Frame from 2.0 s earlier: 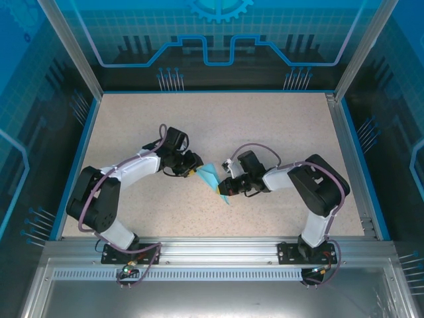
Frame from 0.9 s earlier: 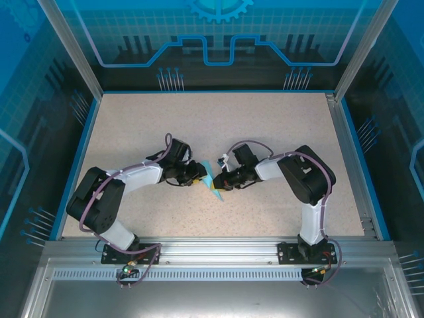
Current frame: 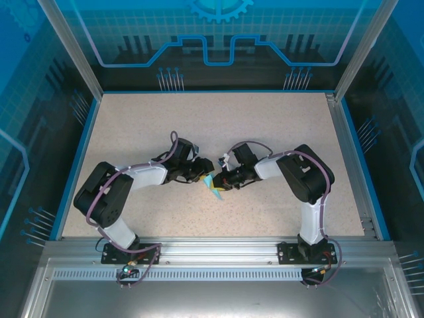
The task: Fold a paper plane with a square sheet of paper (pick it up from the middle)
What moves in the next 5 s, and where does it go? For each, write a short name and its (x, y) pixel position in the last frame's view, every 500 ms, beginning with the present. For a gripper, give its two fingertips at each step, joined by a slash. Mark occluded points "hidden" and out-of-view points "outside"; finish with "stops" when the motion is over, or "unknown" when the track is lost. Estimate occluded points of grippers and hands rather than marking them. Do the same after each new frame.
robot's right gripper: (211, 188)/(211, 188) (211, 187)/(211, 187) (211, 187)/(212, 187) (214, 187)/(215, 188) (214, 189)/(215, 189) (215, 192)/(215, 192) (215, 195)/(216, 195) (216, 197)/(216, 197) (215, 199)/(216, 199) stops

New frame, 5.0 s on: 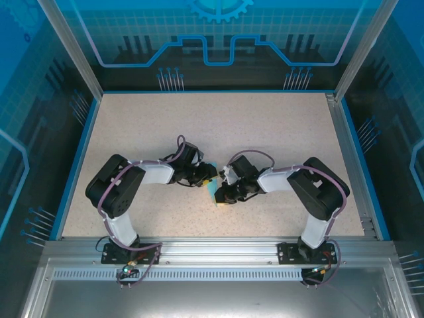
robot's right gripper: (215, 202)/(216, 202) (217, 204)/(217, 204) (220, 205)/(222, 205) (211, 196)/(211, 196) (212, 200)/(213, 200) (215, 204)/(216, 204) (219, 210)/(220, 210) (212, 193)/(212, 194) (212, 190)/(212, 190) stops

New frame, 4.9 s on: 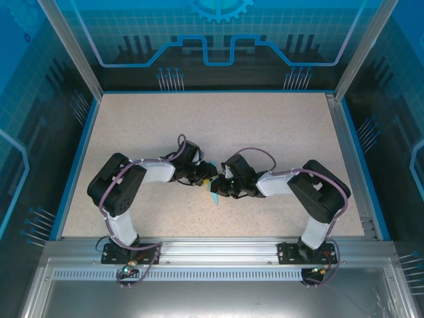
robot's left gripper: (211, 180)/(216, 176) (211, 179)/(217, 175) (211, 169)/(218, 165) (215, 174)/(221, 170) (214, 178)/(221, 174) (209, 173)/(215, 169) (200, 165)/(206, 161) (200, 155)/(206, 150) (213, 173)/(219, 170) (206, 173)/(212, 169) (197, 168)/(204, 163)
robot's right gripper: (211, 190)/(211, 190) (213, 192)/(213, 193) (219, 194)/(219, 194) stops

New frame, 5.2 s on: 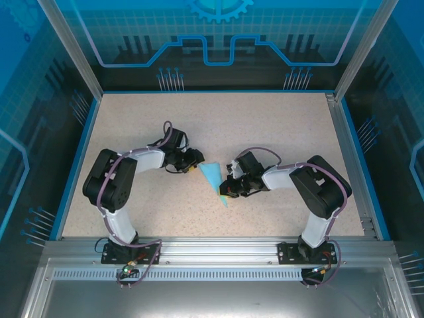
robot's left gripper: (195, 166)/(202, 162) (207, 164)/(213, 160) (203, 165)/(209, 161) (197, 156)/(203, 151) (214, 172)/(219, 169) (213, 177)/(218, 175) (213, 177)/(218, 175) (213, 177)/(217, 175) (213, 177)/(217, 175) (213, 177)/(218, 174) (205, 160)/(217, 155)
robot's right gripper: (220, 194)/(220, 195) (219, 195)/(219, 195) (219, 195)/(219, 195) (218, 195)/(219, 195) (218, 194)/(219, 194) (217, 194)/(218, 195) (214, 191)/(214, 192) (216, 195)/(217, 196) (221, 206)/(223, 206) (227, 208)/(229, 209) (239, 195)/(245, 196)

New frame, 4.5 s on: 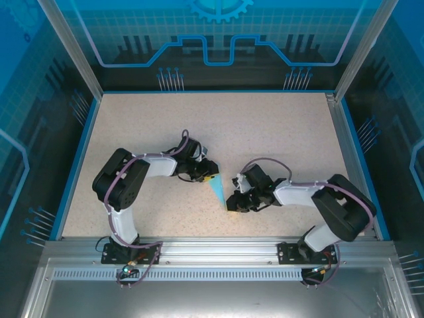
light blue folded paper plane: (214, 179) (213, 179) (212, 179) (211, 179) (210, 179) (209, 180) (209, 180) (209, 181) (213, 173) (221, 161) (226, 161)
robot's left gripper: (213, 177)/(218, 174) (205, 161)/(217, 156) (202, 172)/(216, 169) (201, 176)/(213, 173) (195, 181)/(203, 179) (193, 182)/(201, 181) (192, 182)/(199, 181) (191, 182)/(199, 180) (188, 176)/(196, 174) (185, 172)/(193, 169) (182, 173)/(190, 170)
robot's right gripper: (226, 209)/(228, 209) (239, 195)/(245, 196) (232, 187)/(238, 188) (228, 185)/(234, 186) (219, 184)/(227, 185) (212, 182)/(220, 184) (208, 184)/(215, 184) (209, 187)/(214, 187) (214, 185)/(215, 185) (224, 162)/(224, 162) (227, 165)/(228, 165)

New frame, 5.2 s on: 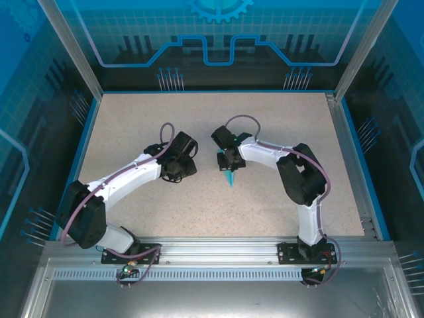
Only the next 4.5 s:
robot's left gripper: (182, 173)/(190, 170) (182, 174)/(190, 170) (181, 173)/(190, 170) (181, 174)/(189, 170) (179, 172)/(188, 168) (157, 165)/(177, 157) (121, 155)/(145, 146) (127, 151)/(150, 146) (131, 153)/(153, 149) (132, 150)/(154, 146)
robot's right gripper: (227, 166)/(229, 166) (226, 168)/(230, 167) (223, 167)/(231, 167) (223, 167)/(231, 167) (220, 159)/(232, 159) (257, 136)/(276, 137) (294, 155)/(313, 157) (280, 147)/(298, 146) (274, 151)/(296, 148) (273, 151)/(295, 147)

